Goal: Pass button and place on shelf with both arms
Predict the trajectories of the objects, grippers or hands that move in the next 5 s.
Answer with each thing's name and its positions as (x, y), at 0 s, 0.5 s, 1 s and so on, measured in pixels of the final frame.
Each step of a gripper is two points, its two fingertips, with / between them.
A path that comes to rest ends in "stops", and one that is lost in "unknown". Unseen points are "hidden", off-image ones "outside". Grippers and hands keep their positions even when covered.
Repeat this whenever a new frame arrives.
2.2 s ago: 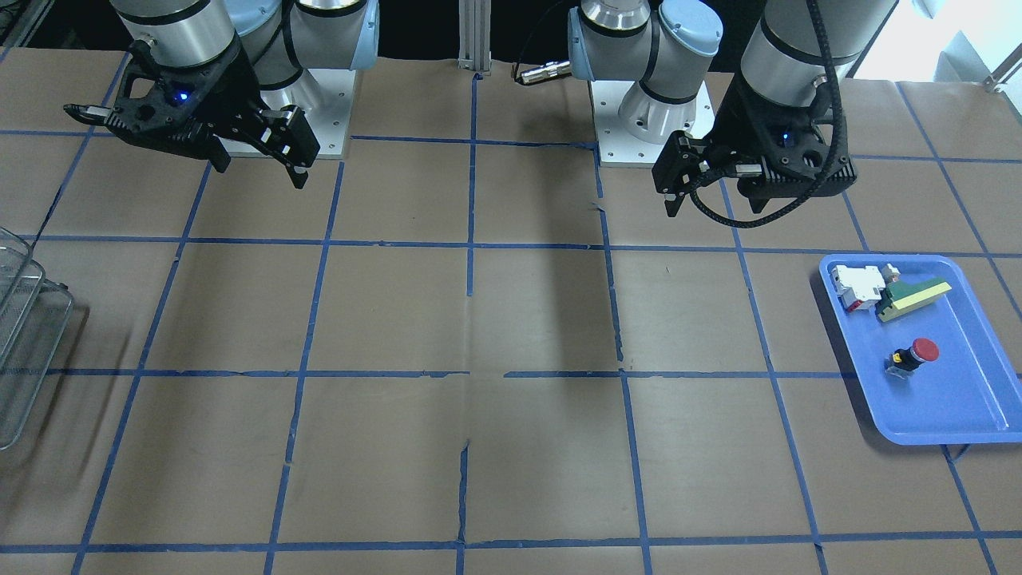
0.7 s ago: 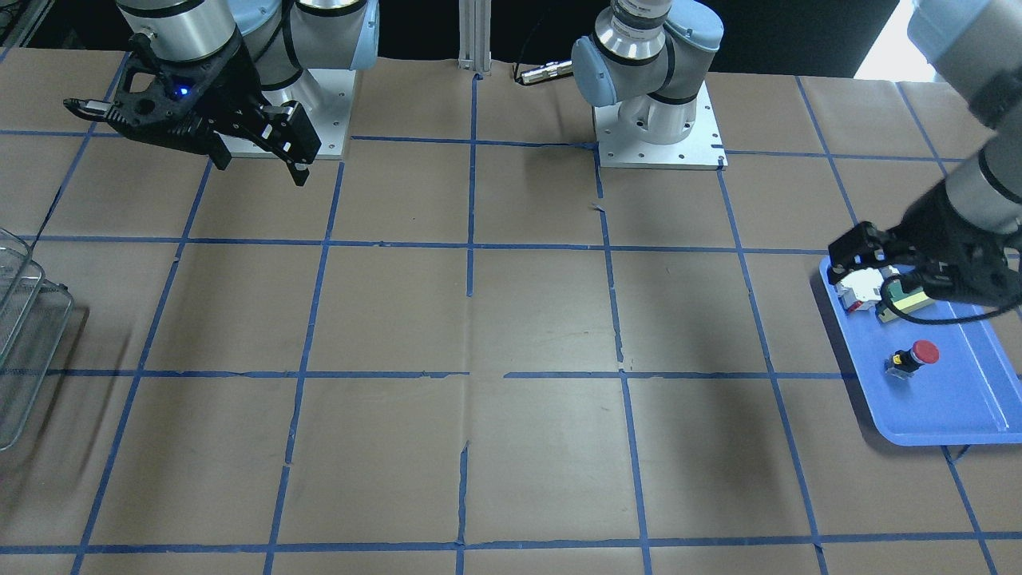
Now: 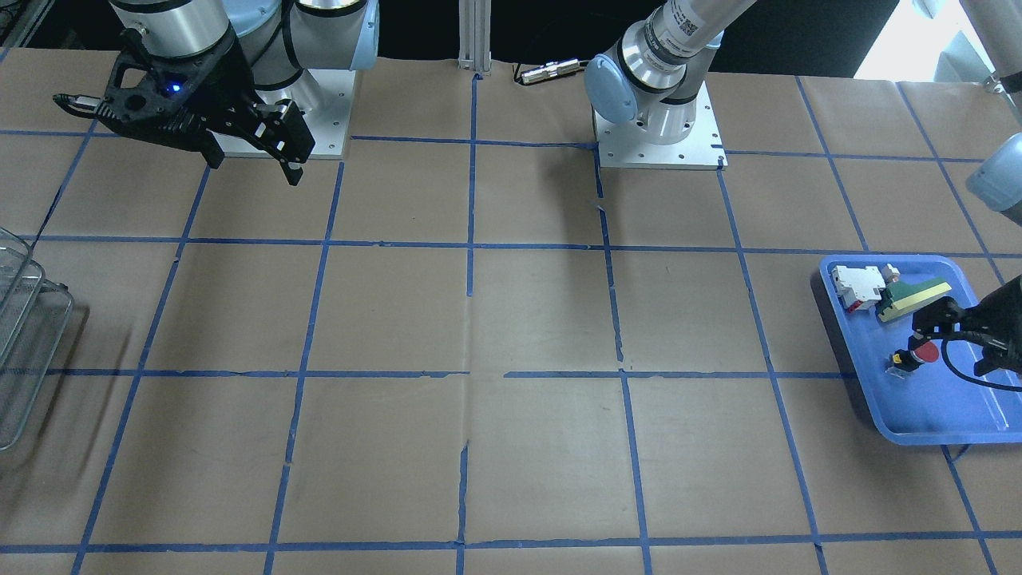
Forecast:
red-capped push button: (912, 358) (911, 357) (911, 355) (911, 350) (852, 312) (757, 266) (640, 220) (542, 188) (508, 185) (486, 183) (483, 180)
robot's left gripper: (969, 364)/(909, 341) (956, 364)/(899, 343) (940, 361)/(892, 344) (921, 346)/(898, 336) (907, 314)/(883, 305) (780, 262)/(762, 250) (641, 221)/(631, 201) (548, 186)/(538, 162) (509, 184)/(495, 162) (496, 183)/(482, 162) (493, 177)/(478, 156)
robot's right gripper: (293, 179)/(222, 163) (298, 181)/(229, 164) (350, 193)/(298, 171) (383, 194)/(352, 164) (400, 186)/(383, 147) (413, 182)/(402, 138) (411, 189)/(409, 142) (398, 202)/(408, 150) (402, 208)/(415, 153) (409, 206)/(420, 151) (409, 202)/(413, 148)

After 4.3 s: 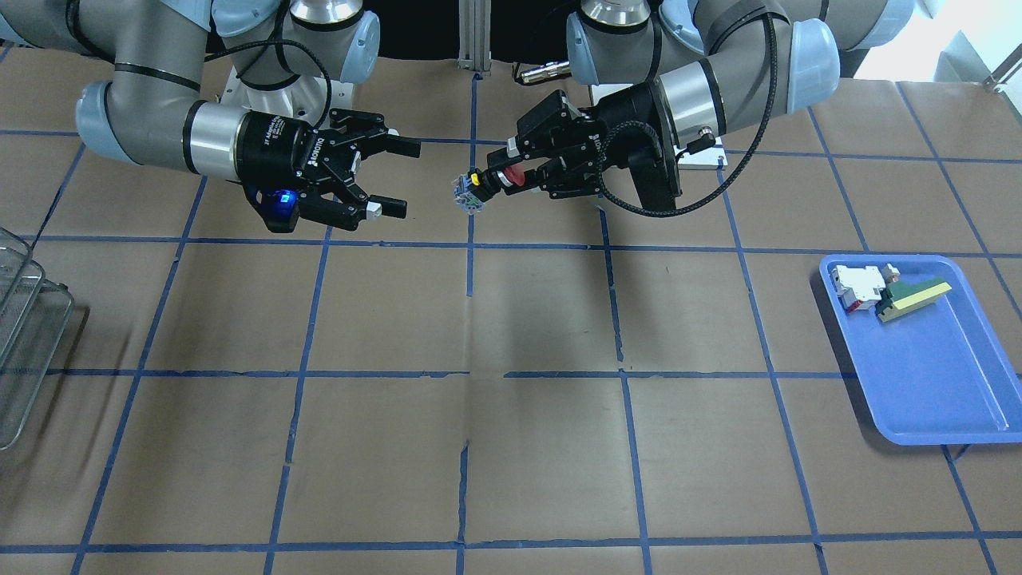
robot's right gripper: (406, 207)/(419, 151) (412, 204)/(417, 150) (411, 195)/(412, 140) (431, 191)/(424, 140) (431, 196)/(427, 142) (435, 209)/(436, 152) (450, 205)/(449, 150) (463, 199)/(460, 144) (468, 195)/(464, 148) (473, 185)/(471, 161) (473, 183)/(471, 164)

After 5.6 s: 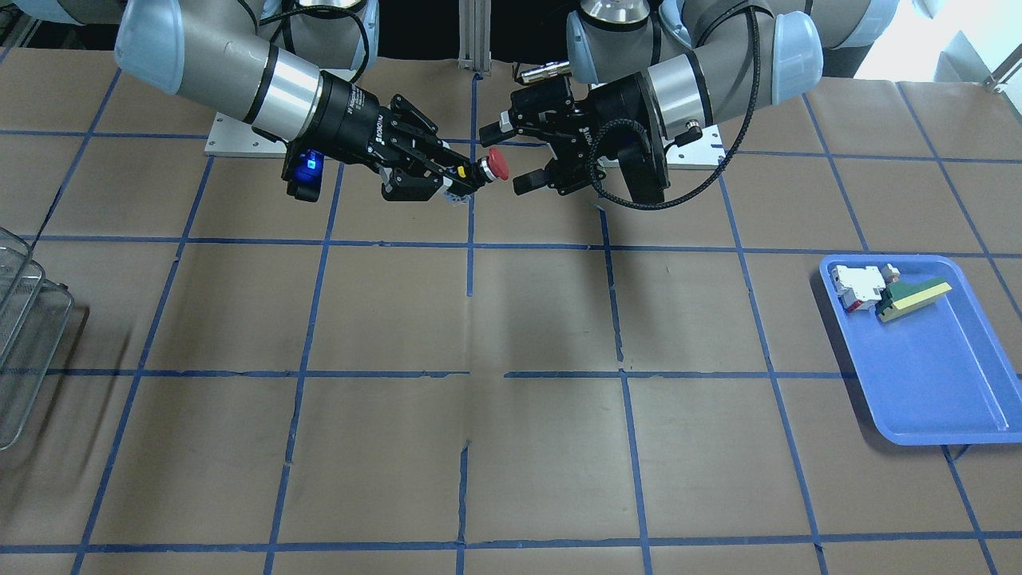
red-capped push button: (474, 176) (332, 174) (189, 173) (46, 171) hidden hidden hidden hidden hidden hidden hidden
robot's left gripper: (510, 185)/(479, 141) (571, 222)/(534, 190) (671, 230)/(618, 220) (759, 180)/(689, 180) (764, 198)/(682, 190) (764, 194)/(681, 187) stops
robot's right gripper: (464, 189)/(462, 170) (402, 219)/(397, 203) (230, 208)/(216, 196) (53, 175)/(28, 167) outside outside outside outside outside (176, 150)/(93, 135) (262, 131)/(184, 120)

